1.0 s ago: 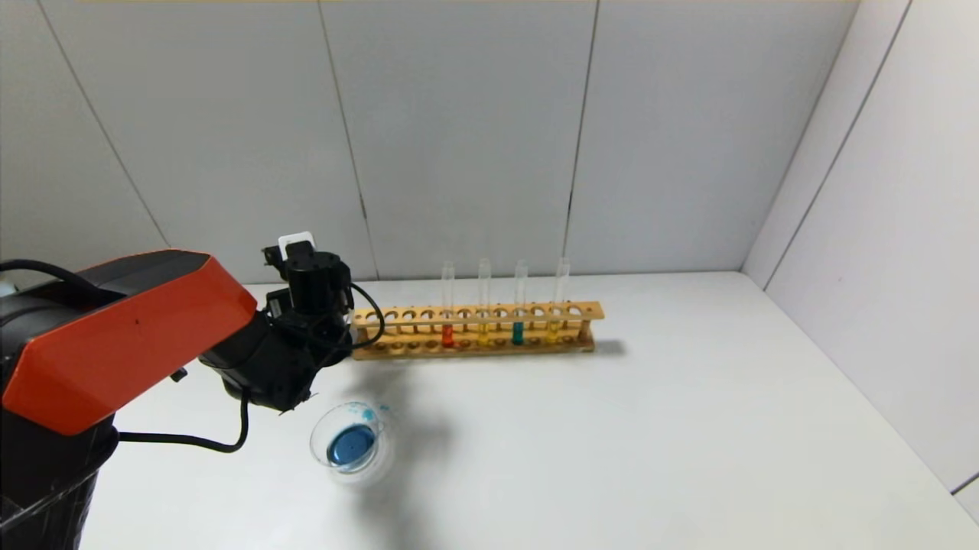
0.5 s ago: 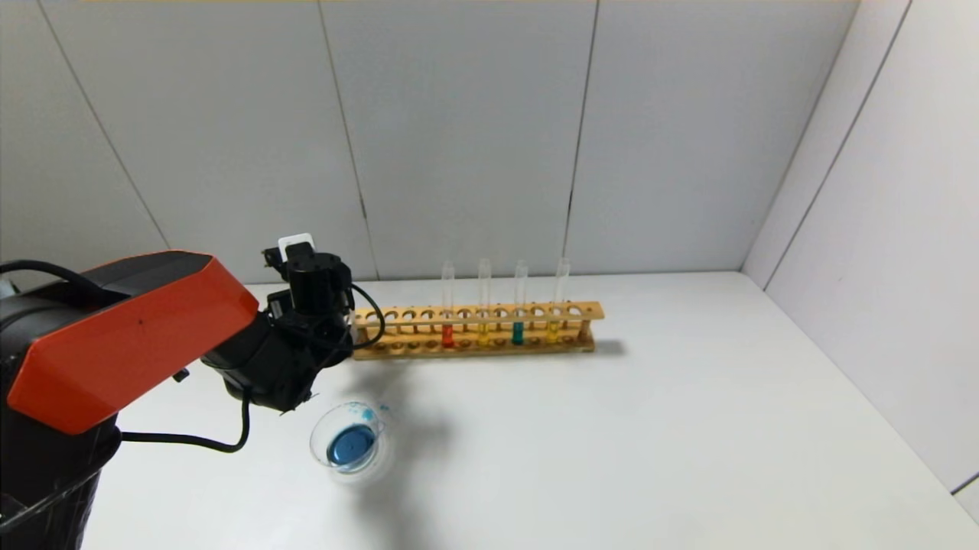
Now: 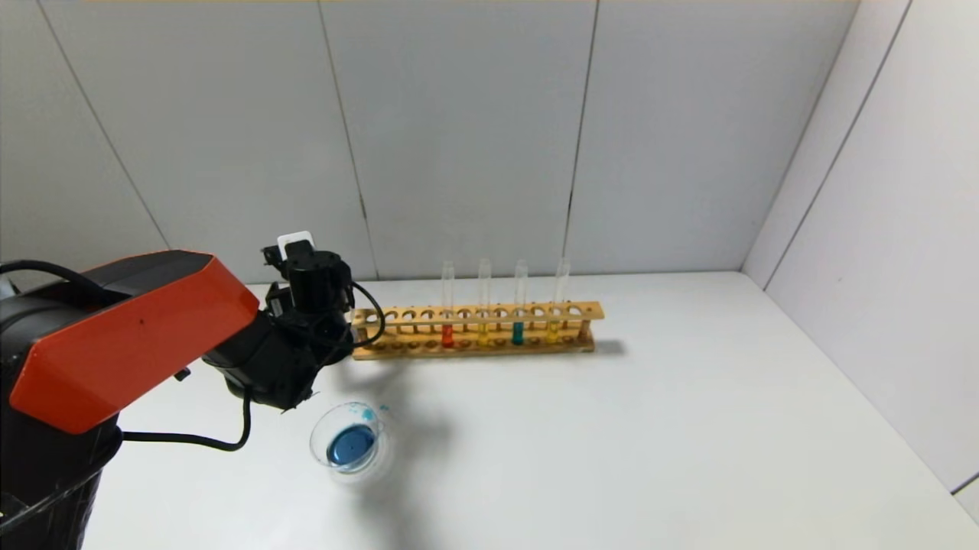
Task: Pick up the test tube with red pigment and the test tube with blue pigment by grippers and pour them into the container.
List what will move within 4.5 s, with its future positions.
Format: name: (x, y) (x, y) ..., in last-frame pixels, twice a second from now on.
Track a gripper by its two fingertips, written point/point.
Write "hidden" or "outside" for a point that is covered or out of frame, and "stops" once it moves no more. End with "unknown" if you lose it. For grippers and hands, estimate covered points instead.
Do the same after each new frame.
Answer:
robot's left gripper: (280, 283)/(332, 267) (250, 245)/(318, 224) (84, 170)/(199, 147) outside outside outside outside outside outside outside

